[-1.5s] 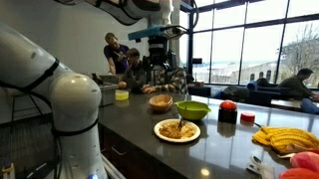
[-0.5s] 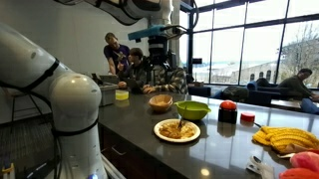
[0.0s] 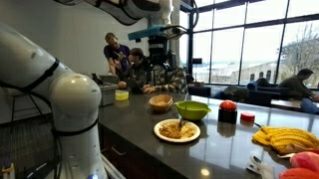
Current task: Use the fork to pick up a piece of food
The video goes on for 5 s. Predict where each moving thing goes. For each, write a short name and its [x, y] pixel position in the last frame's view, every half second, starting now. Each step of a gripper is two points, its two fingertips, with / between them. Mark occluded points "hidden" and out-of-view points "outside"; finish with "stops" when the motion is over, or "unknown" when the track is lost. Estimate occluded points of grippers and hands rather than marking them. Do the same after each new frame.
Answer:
black robot gripper: [149, 79]/[171, 78] [152, 79]/[175, 78] [156, 79]/[179, 79] [166, 80]/[190, 80] [166, 83]/[190, 83] [166, 84]/[188, 85] [165, 88]/[186, 89] [166, 92]/[186, 94] [169, 97]/[187, 98] [171, 100]/[188, 103] [172, 101]/[188, 106]

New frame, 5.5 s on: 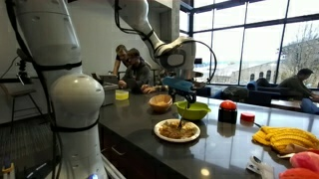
black fork: [182, 118] [182, 118] [182, 118] [182, 118] [182, 118] [183, 119] [187, 118] [188, 108] [180, 95] [178, 89] [177, 89]
black robot gripper: [173, 102]/[189, 108] [174, 105]/[190, 111] [175, 106]/[190, 112] [175, 106]/[190, 112] [177, 112]/[190, 118] [182, 116]/[189, 119] [187, 113]/[190, 114] [188, 103]/[191, 103] [181, 91]/[184, 92] [181, 85]/[183, 86] [180, 84]/[183, 85]

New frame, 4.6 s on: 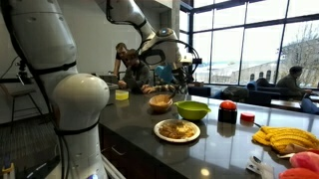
black fork: [177, 88] [177, 89] [177, 90] [178, 92] [180, 94] [180, 95] [180, 95] [180, 95] [180, 95] [179, 98] [177, 103]
black robot gripper: [181, 84]/[183, 85] [180, 84]/[182, 85] [179, 85]/[181, 86] [180, 86]/[182, 87] [181, 88]/[183, 89] [181, 89]/[183, 91] [181, 89]/[183, 91] [181, 89]/[183, 91] [181, 90]/[183, 91] [180, 92]/[183, 93] [180, 96]/[183, 98]

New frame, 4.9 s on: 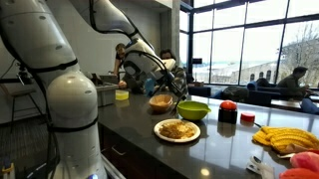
black fork: [177, 103] [176, 105] [174, 107] [173, 109] [175, 111] [178, 112] [179, 113] [179, 113] [175, 112] [170, 115] [174, 116]
black robot gripper: [180, 96]/[183, 97] [179, 99]/[181, 101] [177, 102]/[180, 104] [176, 105]/[178, 107] [178, 105]/[180, 107] [180, 105]/[183, 106] [182, 104]/[185, 106] [182, 104]/[184, 105] [178, 105]/[180, 106] [173, 109]/[175, 111] [177, 110]/[180, 112]

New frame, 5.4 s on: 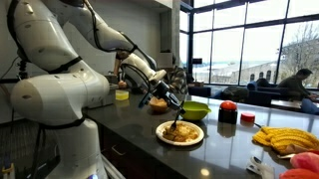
black fork: [177, 116] [177, 117] [176, 120] [177, 123] [182, 114] [186, 105] [189, 95] [191, 87] stops
brown piece of food: [171, 131] [170, 131] [166, 130] [163, 127] [169, 119] [173, 111] [177, 105] [179, 99] stops
black robot gripper: [180, 110]/[183, 112] [180, 111]/[183, 113] [181, 116]/[184, 118] [185, 120]/[187, 122] [190, 109]/[193, 112] [195, 99]/[197, 101] [197, 87]/[199, 89] [198, 79]/[201, 81] stops

